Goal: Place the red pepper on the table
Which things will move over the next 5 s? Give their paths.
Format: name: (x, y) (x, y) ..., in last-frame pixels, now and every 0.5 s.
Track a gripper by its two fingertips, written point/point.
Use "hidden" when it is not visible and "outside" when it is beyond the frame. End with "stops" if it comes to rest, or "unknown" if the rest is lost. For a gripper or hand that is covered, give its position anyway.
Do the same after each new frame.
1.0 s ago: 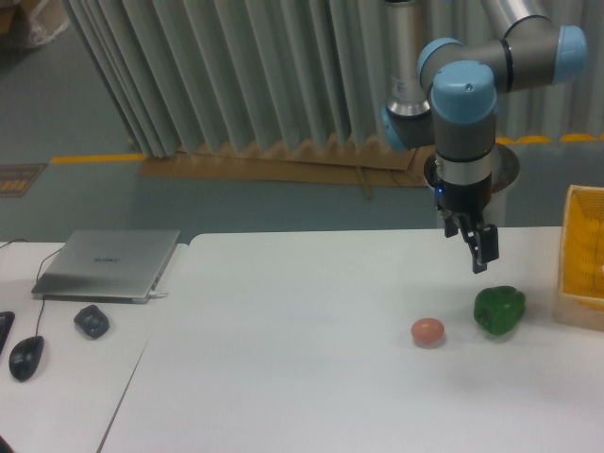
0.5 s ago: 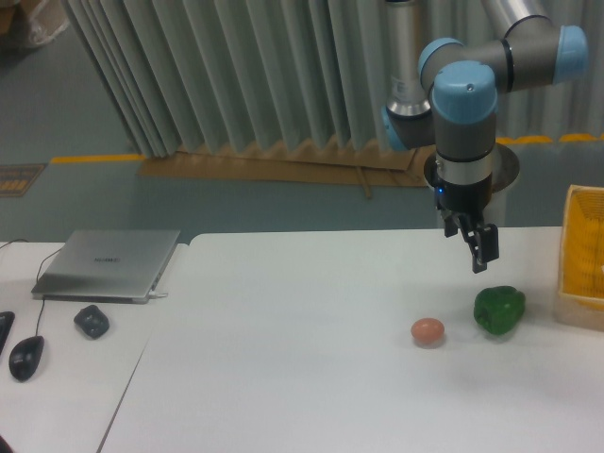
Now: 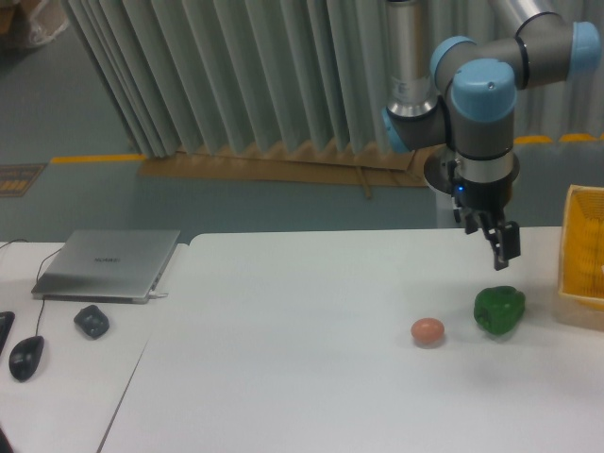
red bell pepper: hidden hidden hidden hidden hidden hidden hidden hidden hidden (602, 267) (587, 261)
gripper: (502, 265)/(474, 233) (534, 256)/(513, 221) (591, 248)/(578, 210) outside outside outside outside outside outside outside (594, 265)/(589, 247)

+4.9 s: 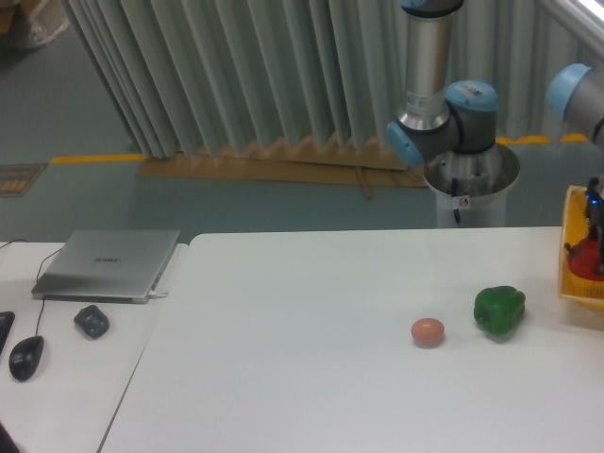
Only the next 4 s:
red bell pepper: (592, 260) (553, 270) (530, 295) (499, 330) (494, 355) (495, 365) (498, 371) (504, 379) (504, 379)
gripper: (598, 265)/(592, 248) (562, 273)/(552, 257) (543, 293)/(530, 280) (504, 332)/(492, 318) (500, 354)/(489, 340) (501, 365)/(490, 351) (505, 373)/(493, 358) (513, 374)/(484, 339) (513, 335)/(482, 304)

